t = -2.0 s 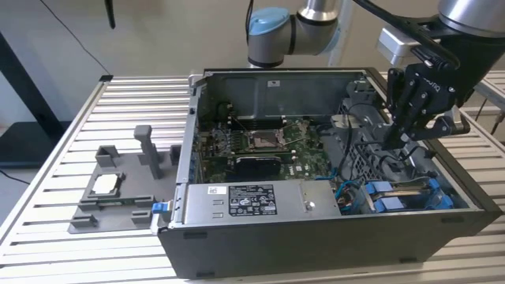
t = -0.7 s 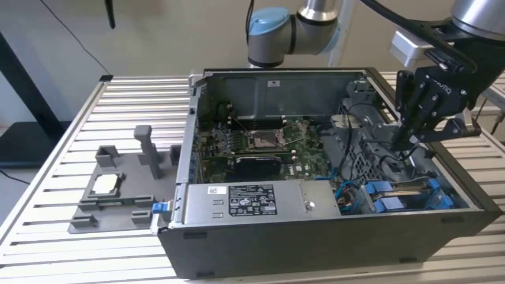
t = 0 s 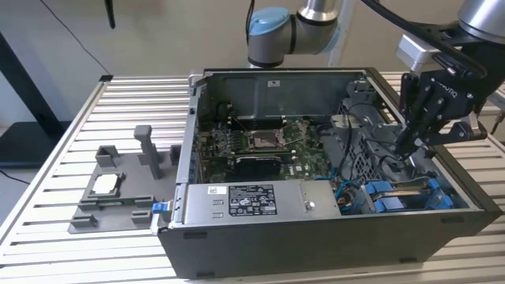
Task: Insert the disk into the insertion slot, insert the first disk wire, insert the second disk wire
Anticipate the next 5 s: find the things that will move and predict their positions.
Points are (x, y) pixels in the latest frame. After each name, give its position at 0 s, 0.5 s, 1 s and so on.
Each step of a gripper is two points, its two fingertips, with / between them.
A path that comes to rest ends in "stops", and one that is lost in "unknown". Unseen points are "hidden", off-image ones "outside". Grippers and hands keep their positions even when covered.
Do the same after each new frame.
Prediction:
gripper: (403, 144)/(406, 148) (404, 145)/(408, 150) (404, 146)/(408, 150) (404, 146)/(408, 151) (404, 147)/(407, 151) (404, 147)/(407, 151) (403, 147)/(407, 152) (403, 149)/(407, 153) (404, 151)/(408, 155) (406, 154)/(410, 159) (408, 157)/(411, 162)

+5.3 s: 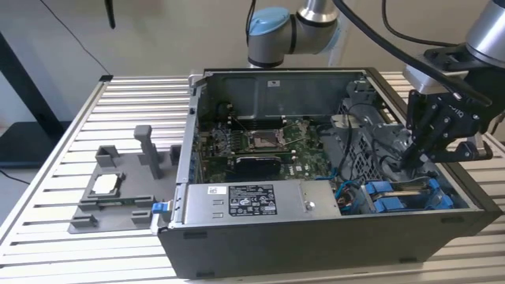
black disk cable: (380, 144) (381, 144) (383, 144) (384, 144) (385, 144) (385, 144) (386, 144) (387, 144) (389, 144) (391, 145) (394, 145)
gripper: (408, 158)/(412, 163) (409, 160)/(412, 165) (410, 161)/(413, 166) (411, 163)/(414, 167) (412, 163)/(415, 168) (412, 163)/(414, 168) (412, 164)/(415, 169) (413, 165)/(416, 170) (413, 166)/(416, 171) (416, 168)/(419, 173) (418, 171)/(421, 176)

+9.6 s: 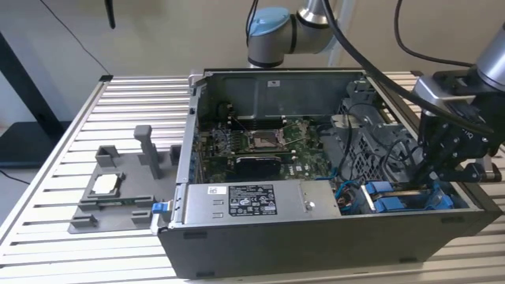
gripper: (419, 174)/(422, 179) (418, 174)/(421, 179) (418, 174)/(421, 179) (418, 174)/(421, 179) (418, 174)/(421, 179) (417, 176)/(420, 181) (417, 173)/(422, 182) (422, 165)/(428, 175) (426, 160)/(432, 169) (429, 155)/(436, 164) (430, 153)/(437, 162)

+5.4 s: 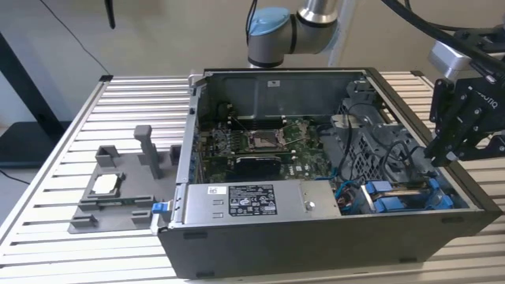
gripper: (431, 153)/(437, 162) (431, 153)/(438, 162) (431, 152)/(438, 162) (428, 146)/(434, 156) (429, 141)/(435, 150) (427, 134)/(433, 143) (426, 132)/(432, 140) (428, 132)/(434, 140) (428, 133)/(434, 141) (430, 135)/(436, 144) (431, 136)/(437, 145)

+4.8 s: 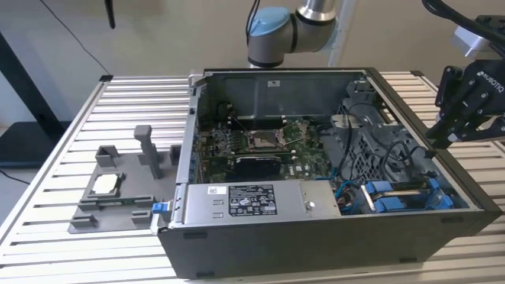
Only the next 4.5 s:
gripper: (431, 136)/(437, 145) (431, 136)/(437, 145) (432, 137)/(438, 146) (432, 138)/(438, 147) (433, 140)/(439, 149) (432, 142)/(438, 151) (429, 144)/(435, 153) stops

